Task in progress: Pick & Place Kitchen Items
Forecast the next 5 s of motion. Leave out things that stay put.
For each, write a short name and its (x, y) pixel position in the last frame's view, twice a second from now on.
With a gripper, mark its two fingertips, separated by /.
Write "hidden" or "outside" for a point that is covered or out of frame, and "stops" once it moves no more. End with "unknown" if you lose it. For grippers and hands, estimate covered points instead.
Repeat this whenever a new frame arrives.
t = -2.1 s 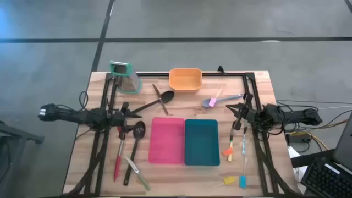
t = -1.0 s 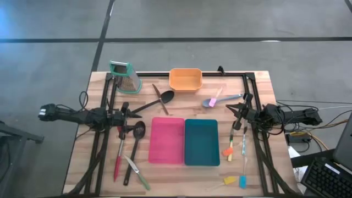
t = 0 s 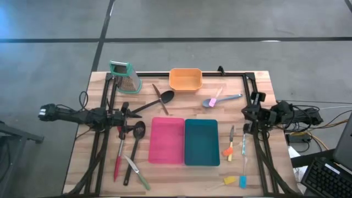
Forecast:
orange silicone brush: (233, 149) (233, 149) (233, 149) (233, 149) (233, 149) (233, 149) (233, 150) (233, 150) (233, 145) (227, 131) (212, 109)
robot's right gripper: (241, 111)/(241, 111) (214, 109)/(214, 109) (215, 126)/(215, 126) (225, 136)/(225, 136) (233, 142)/(233, 142) (235, 144)/(235, 140) (238, 149)/(238, 143) (236, 149)/(236, 145) (236, 148)/(236, 148) (231, 130)/(231, 129) (213, 105)/(213, 105)

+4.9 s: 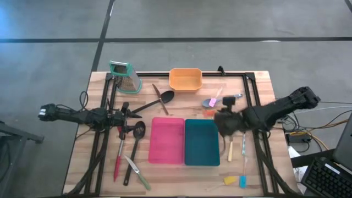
orange silicone brush: (215, 113) (199, 93) (185, 77) (185, 78) (184, 80) (184, 82) (185, 84) stops
robot's right gripper: (217, 111)/(217, 110) (193, 88)/(193, 87) (186, 74)/(186, 74) (185, 79)/(185, 79) (185, 82)/(185, 82) (184, 80)/(184, 80) (186, 85)/(186, 85) (186, 87)/(186, 84) (187, 85)/(187, 81) (188, 82)/(188, 80) (195, 86)/(195, 85)

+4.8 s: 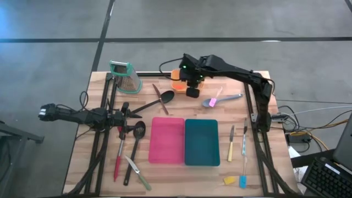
robot's right gripper: (189, 84)/(189, 83) (203, 91)/(203, 91) (222, 104)/(222, 104) (226, 107)/(226, 107) (220, 109)/(220, 109) (218, 114)/(218, 114) (229, 114)/(229, 114) (233, 109)/(233, 109) (236, 106)/(236, 106) stops

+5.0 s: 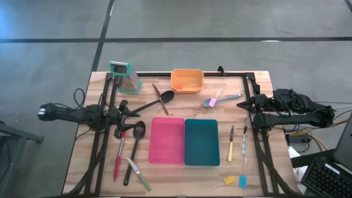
robot's left gripper: (142, 118)/(141, 127) (146, 117)/(145, 126) (148, 108)/(148, 117) (150, 96)/(150, 104) (151, 90)/(150, 98) (153, 88)/(151, 96) (156, 88)/(152, 95) (157, 87)/(154, 93) stops

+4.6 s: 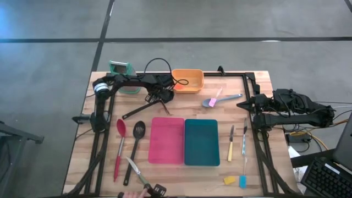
metal table knife: (161, 100) (162, 98) (163, 97) (164, 96) (167, 113) (169, 128) (169, 132) (168, 136) (170, 138) (172, 138) (171, 140)
robot's left gripper: (157, 88)/(154, 92) (156, 90)/(155, 92) (156, 89)/(155, 90) (154, 86)/(153, 88) (158, 91)/(157, 93) (163, 122)/(163, 122) (161, 126)/(161, 126) (160, 125)/(160, 125) (159, 129)/(159, 129) stops

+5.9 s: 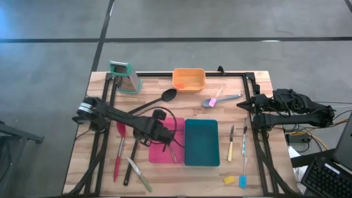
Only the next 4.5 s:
robot's left gripper: (155, 123)/(153, 126) (150, 108)/(150, 111) (143, 91)/(145, 96) (142, 95)/(145, 100) (143, 100)/(145, 105) (145, 96)/(148, 101) (144, 100)/(147, 105) (143, 103)/(146, 109) (144, 105)/(147, 111) (145, 105)/(147, 112)

